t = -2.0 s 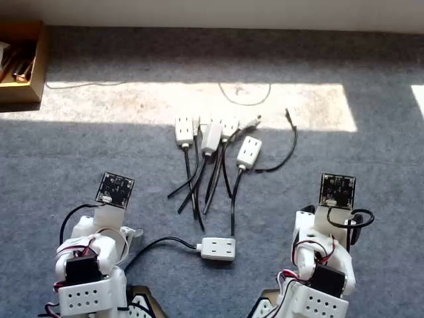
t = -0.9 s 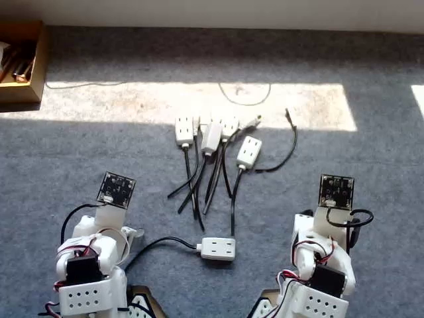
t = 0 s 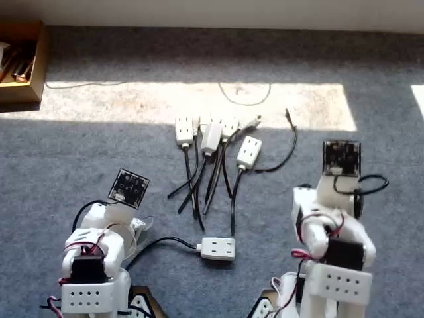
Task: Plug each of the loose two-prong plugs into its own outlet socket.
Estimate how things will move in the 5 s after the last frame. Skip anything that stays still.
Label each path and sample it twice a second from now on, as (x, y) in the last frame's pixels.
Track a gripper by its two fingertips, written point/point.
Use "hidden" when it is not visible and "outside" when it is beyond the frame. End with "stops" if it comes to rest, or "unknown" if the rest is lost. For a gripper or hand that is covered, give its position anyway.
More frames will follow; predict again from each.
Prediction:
white two-prong plug with black cord: (283, 140) (283, 140) (283, 140) (280, 141) (280, 145) (277, 163) (266, 210) (269, 249) (269, 248) stops
right gripper: (308, 185)/(319, 187) (284, 123)/(306, 122) (285, 128)/(307, 126) (284, 131)/(302, 128) (286, 132)/(297, 128) (276, 142)/(284, 138) (257, 186)/(264, 180) (264, 231)/(271, 225) (263, 230)/(270, 224) (262, 227)/(269, 221) (261, 227)/(267, 220)

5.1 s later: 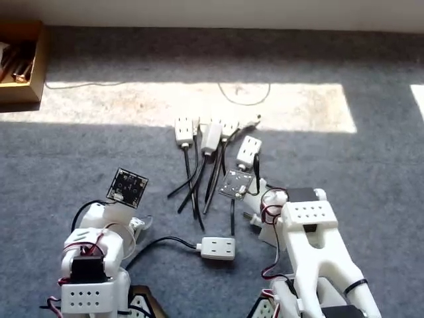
white two-prong plug with black cord: (268, 245) (266, 244) (266, 244) (268, 244) (269, 244) (264, 235) (233, 185) (202, 216) (210, 241) (213, 235) (218, 242)
left gripper: (122, 208)/(151, 217) (122, 208)/(151, 217) (122, 208)/(151, 217) (122, 208)/(151, 217) (122, 208)/(151, 217) (114, 199)/(146, 206) (73, 153)/(120, 150) (102, 147)/(163, 156) (121, 158)/(178, 176) (131, 162)/(184, 185) (112, 164)/(170, 172)
right gripper: (260, 227)/(266, 221) (258, 226)/(264, 219) (258, 227)/(264, 219) (260, 226)/(266, 219) (261, 226)/(267, 219) (256, 213)/(263, 207) (227, 154)/(235, 149) (187, 187)/(194, 182) (189, 213)/(197, 206) (195, 207)/(202, 200) (204, 214)/(211, 208)

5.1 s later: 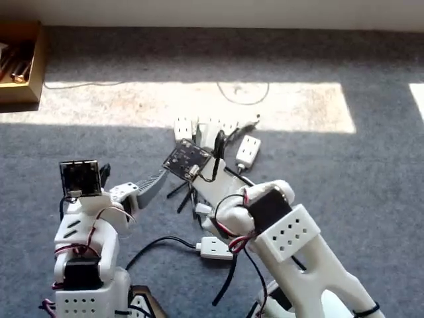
white two-prong plug with black cord: (219, 244) (225, 241) (224, 235) (193, 217) (201, 221) (195, 216) (168, 202) (149, 194) stops
left gripper: (109, 164)/(167, 170) (91, 170)/(150, 163) (77, 185)/(127, 174) (111, 172)/(170, 175) (116, 173)/(174, 178) (124, 178)/(181, 187) (115, 182)/(171, 187) (88, 180)/(146, 173) (110, 183)/(165, 185) (134, 191)/(169, 200) (147, 206)/(167, 213)
right gripper: (206, 216)/(213, 209) (215, 220)/(221, 213) (211, 218)/(215, 209) (186, 195)/(193, 188) (188, 196)/(196, 189) (186, 195)/(199, 184) (194, 197)/(211, 181) (220, 206)/(237, 192) (259, 218)/(278, 211) (283, 225)/(302, 223) (283, 225)/(302, 223)

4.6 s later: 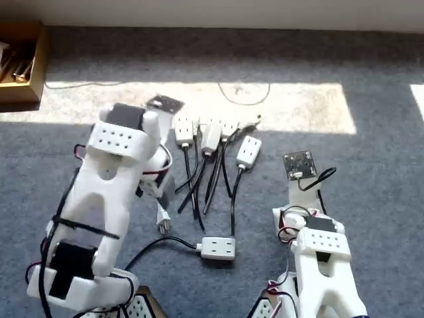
white two-prong plug with black cord: (149, 194) (149, 194) (149, 191) (151, 184) (209, 197) (267, 227) (268, 234) stops
left gripper: (139, 194)/(166, 204) (149, 209)/(167, 215) (155, 216)/(168, 220) (159, 206)/(169, 210) (197, 213)/(202, 225) (223, 207)/(234, 226) (153, 197)/(182, 207) (118, 215)/(149, 221) (120, 218)/(150, 224) stops
right gripper: (283, 225)/(302, 223) (283, 225)/(302, 223) (283, 225)/(302, 223) (284, 224)/(304, 222) (296, 223)/(315, 224) (305, 224)/(324, 227) (279, 233)/(295, 226) (260, 252)/(271, 235) (258, 264)/(261, 241) (256, 269)/(258, 245) (257, 268)/(258, 249)

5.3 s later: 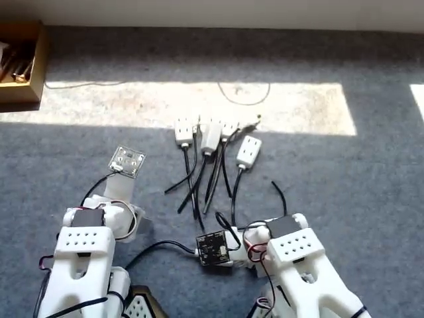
white two-prong plug with black cord: (268, 234) (272, 233) (272, 232) (275, 219) (264, 201) (214, 173) (214, 191) (213, 211) (216, 219) (229, 216) (234, 225)
left gripper: (120, 218)/(150, 224) (120, 218)/(150, 224) (120, 218)/(150, 224) (117, 205)/(149, 210) (104, 190)/(140, 192) (64, 170)/(115, 166) (95, 183)/(153, 187) (114, 188)/(175, 200) (114, 190)/(173, 203) (112, 188)/(171, 199) (104, 186)/(163, 192)
right gripper: (258, 268)/(257, 251) (261, 265)/(258, 256) (262, 264)/(259, 255) (253, 236)/(254, 227) (235, 208)/(240, 199) (190, 188)/(197, 181) (185, 194)/(192, 188) (184, 216)/(190, 209) (185, 225)/(191, 218) (194, 221)/(200, 214) (201, 229)/(208, 222)

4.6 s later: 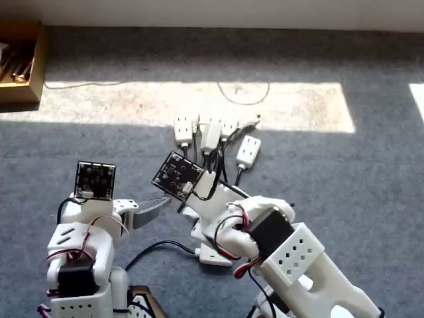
white two-prong plug with black cord: (232, 215) (235, 228) (238, 240) (240, 251) (242, 255) (248, 251) (247, 249) (242, 250) (239, 251) (241, 254) (242, 253)
left gripper: (112, 187)/(171, 198) (102, 186)/(161, 191) (92, 185)/(151, 184) (83, 184)/(143, 178) stops
right gripper: (195, 221)/(202, 213) (202, 231)/(209, 224) (209, 240)/(216, 234) (215, 249)/(222, 244) (217, 254)/(225, 249) (223, 247)/(231, 243) (223, 245)/(231, 242) (219, 248)/(227, 244) (215, 250)/(223, 246) stops

